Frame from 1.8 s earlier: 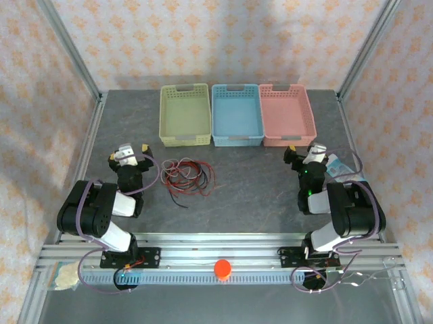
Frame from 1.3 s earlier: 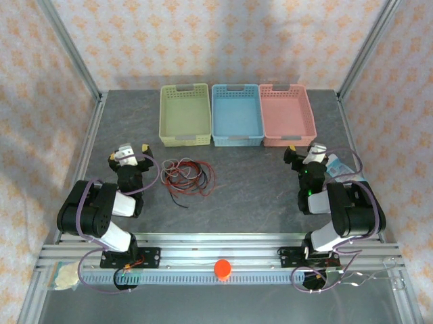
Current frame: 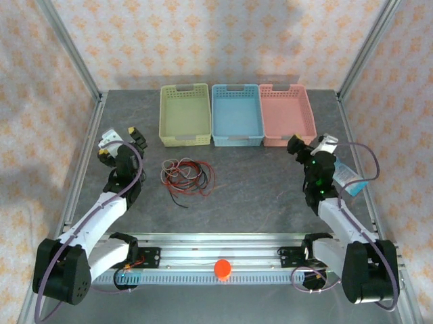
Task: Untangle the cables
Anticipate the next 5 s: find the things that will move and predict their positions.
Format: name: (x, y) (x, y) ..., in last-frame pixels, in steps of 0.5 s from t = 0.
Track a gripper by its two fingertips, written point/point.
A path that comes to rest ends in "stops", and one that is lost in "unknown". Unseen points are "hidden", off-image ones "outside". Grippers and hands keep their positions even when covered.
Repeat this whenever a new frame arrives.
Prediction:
white cable: (173, 169) (173, 169) (173, 169) (173, 169) (173, 169) (173, 169) (175, 169) (195, 169) (224, 170) (230, 170) (230, 170)
white cable: (189, 169) (189, 169) (189, 169) (189, 169) (189, 169) (189, 169) (190, 169) (209, 170) (236, 173) (242, 173) (242, 173)
red cable: (190, 178) (190, 178) (190, 178) (190, 178) (190, 178) (190, 178) (191, 178) (209, 179) (236, 182) (242, 183) (242, 183)
black cable: (186, 182) (186, 182) (186, 182) (186, 182) (186, 182) (186, 182) (187, 182) (206, 183) (233, 186) (238, 187) (238, 187)
robot's left gripper: (106, 146)/(129, 131) (117, 145)/(140, 132) (145, 157)/(170, 150) (149, 179)/(172, 169) (152, 181)/(174, 173) (154, 171)/(176, 163) (159, 173)/(181, 167) (185, 173)/(205, 171) (219, 173)/(238, 174) (208, 159)/(229, 160) (201, 167)/(221, 166)
robot's right gripper: (297, 136)/(319, 145) (296, 135)/(315, 147) (268, 138)/(289, 146) (231, 154)/(253, 157) (227, 154)/(249, 157) (228, 152)/(250, 155) (230, 149)/(252, 153) (243, 145)/(265, 152) (263, 146)/(284, 155) (265, 168)/(279, 172) (253, 166)/(262, 169)

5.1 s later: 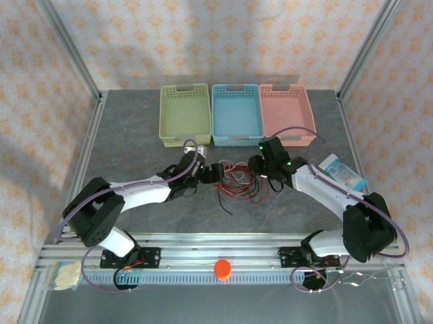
white cable: (230, 170) (230, 170) (230, 170) (229, 170) (227, 169) (227, 161) (227, 142) (222, 116) (223, 112) (229, 124) (233, 134)
robot's left gripper: (203, 169)/(221, 168) (212, 171)/(224, 171) (215, 174)/(219, 174) (217, 162)/(217, 162) (221, 147)/(221, 147) (227, 137)/(227, 137) (224, 119)/(224, 120) (211, 90)/(211, 90) (208, 90)/(208, 90) (216, 106)/(216, 106) (230, 120)/(230, 120)
robot's right gripper: (252, 165)/(260, 167) (251, 165)/(260, 167) (251, 164)/(261, 166) (246, 156)/(257, 160) (230, 161)/(245, 166) (221, 160)/(236, 165) (224, 159)/(239, 166) (228, 163)/(243, 170) (237, 153)/(254, 157) (256, 140)/(279, 143) (249, 129)/(270, 123)

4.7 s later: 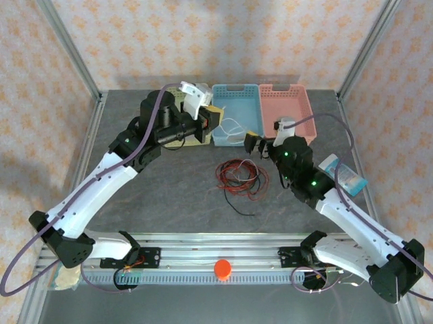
white cable: (231, 129) (235, 137) (238, 145) (239, 149) (245, 138) (258, 112) (255, 101) (241, 104) (236, 120) (235, 127) (235, 127)
robot's left gripper: (222, 112)/(222, 112) (232, 123)/(232, 123) (234, 127)/(234, 127) (234, 127)/(234, 127) (227, 122)/(234, 129) (216, 106)/(234, 114) (203, 102)/(223, 101) (200, 113)/(218, 109) (200, 118)/(218, 114) (213, 128)/(231, 129) (221, 161)/(237, 163)
robot's right gripper: (250, 133)/(275, 131) (241, 133)/(258, 122) (236, 139)/(249, 128) (243, 136)/(244, 135) (252, 130)/(252, 130) (277, 105)/(277, 105) (267, 93)/(267, 93) (247, 97)/(247, 97) (240, 106)/(247, 106) (252, 115)/(258, 115) (255, 155)/(261, 155)

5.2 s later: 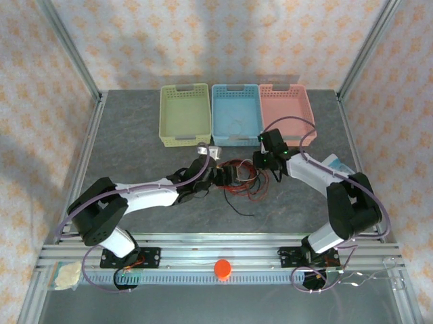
white cable: (246, 171) (246, 171) (245, 170) (245, 169) (245, 165) (245, 162) (248, 158) (253, 150) (255, 150) (248, 156) (246, 158)
robot's left gripper: (219, 168)/(235, 169) (219, 169)/(234, 168) (219, 169)/(234, 168) (218, 167)/(233, 166) (212, 164)/(230, 163) (217, 163)/(237, 162) (214, 167)/(234, 166) (210, 173)/(229, 172) (201, 173)/(220, 172) (208, 140)/(223, 143) (230, 138)/(239, 145)
robot's right gripper: (257, 160)/(262, 160) (251, 162)/(259, 161) (250, 164)/(257, 163) (251, 163)/(253, 163) (253, 163)/(253, 163) (253, 159)/(253, 159) (256, 154)/(256, 154) (264, 138)/(264, 138) (266, 138)/(266, 138) (255, 147)/(255, 147) (246, 150)/(246, 150)

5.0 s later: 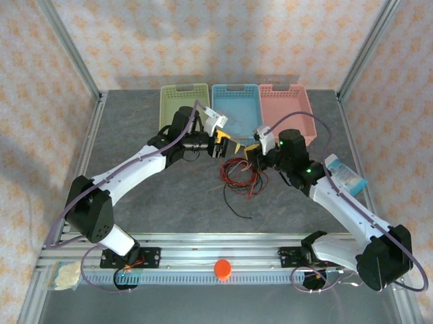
white cable: (246, 158) (246, 158) (246, 157) (242, 151) (237, 129) (238, 105) (232, 96) (234, 103) (233, 100) (233, 104) (234, 111)
robot's left gripper: (230, 138)/(239, 145) (235, 143)/(239, 148) (239, 147)/(239, 147) (237, 133)/(237, 133) (233, 109)/(233, 109) (224, 64)/(224, 64) (223, 57)/(223, 57) (227, 62)/(227, 62) (228, 64)/(228, 64) (235, 65)/(235, 65) (236, 82)/(237, 82)
robot's right gripper: (246, 150)/(246, 150) (245, 151)/(245, 151) (242, 155)/(250, 151) (239, 152)/(250, 148) (237, 159)/(246, 157) (233, 170)/(242, 169) (241, 160)/(252, 159) (256, 136)/(268, 138) (261, 122)/(274, 125) (259, 117)/(272, 121) (258, 118)/(271, 123)

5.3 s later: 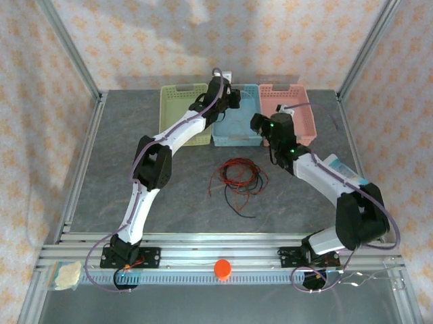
red cable: (239, 176) (239, 176) (239, 176) (239, 176) (239, 176) (239, 176) (239, 176) (239, 175) (242, 172) (243, 167) (245, 164)
robot's left gripper: (234, 93)/(237, 92) (224, 94)/(243, 94) (206, 102)/(232, 101) (182, 140)/(208, 137) (192, 167)/(216, 166) (195, 173)/(218, 170) (197, 173)/(219, 170) (197, 170)/(219, 167) (193, 161)/(214, 157) (197, 159)/(218, 157) (212, 162)/(234, 162)
robot's right gripper: (258, 117)/(273, 123) (257, 113)/(274, 120) (257, 118)/(274, 123) (250, 144)/(266, 148) (246, 165)/(260, 168) (237, 174)/(246, 176) (233, 182)/(239, 183) (234, 176)/(236, 176) (237, 157)/(237, 157) (241, 139)/(241, 139) (244, 124)/(245, 124)

